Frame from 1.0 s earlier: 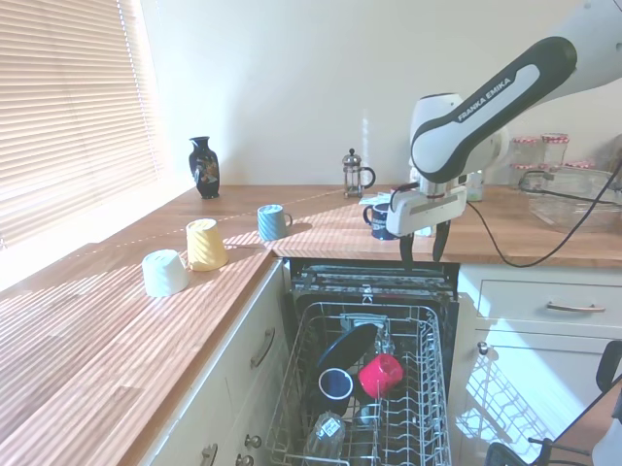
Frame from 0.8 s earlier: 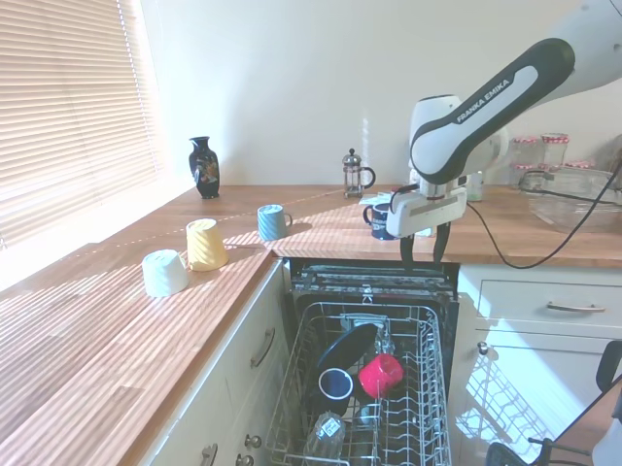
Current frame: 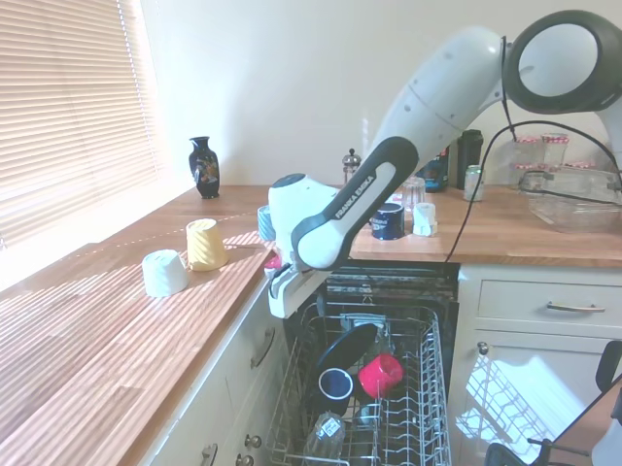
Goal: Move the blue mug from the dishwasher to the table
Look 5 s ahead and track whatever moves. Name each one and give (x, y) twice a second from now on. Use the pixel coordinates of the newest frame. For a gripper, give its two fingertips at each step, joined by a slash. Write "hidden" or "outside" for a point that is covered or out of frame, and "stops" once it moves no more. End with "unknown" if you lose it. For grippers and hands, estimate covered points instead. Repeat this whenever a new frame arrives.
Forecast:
robot gripper: (300, 337)/(323, 317) (300, 413)/(317, 387) (307, 415)/(319, 389) (309, 416)/(315, 390) (316, 413)/(317, 389) (325, 408)/(318, 388) (323, 407)/(319, 395) (322, 403)/(321, 399) (322, 403)/(321, 399) (322, 401)/(321, 397) (320, 398)/(319, 394)

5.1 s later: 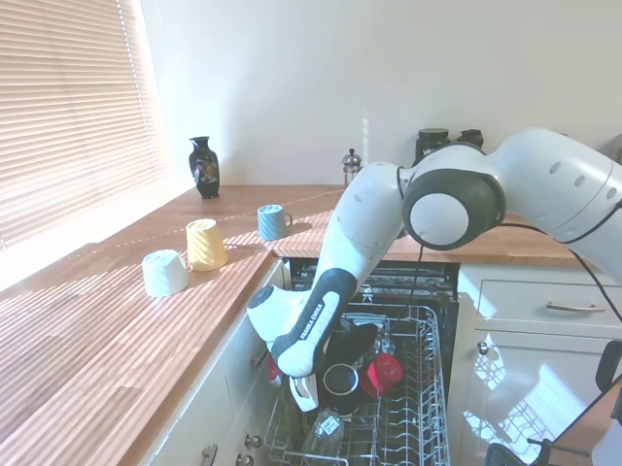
dark blue mug with white rim: (340, 389) (328, 370) (322, 336) (319, 299) (331, 271) (338, 252) (344, 236) (349, 229) (353, 228) stops
robot gripper: (320, 397)/(319, 393) (307, 381)/(306, 377) (300, 346)/(300, 342) (298, 309)/(299, 305) (309, 280)/(311, 277) (317, 260)/(319, 258) (324, 242)/(326, 240) (330, 235)/(333, 233) (336, 235)/(338, 233) (339, 234)/(345, 230) (335, 221)/(347, 215)

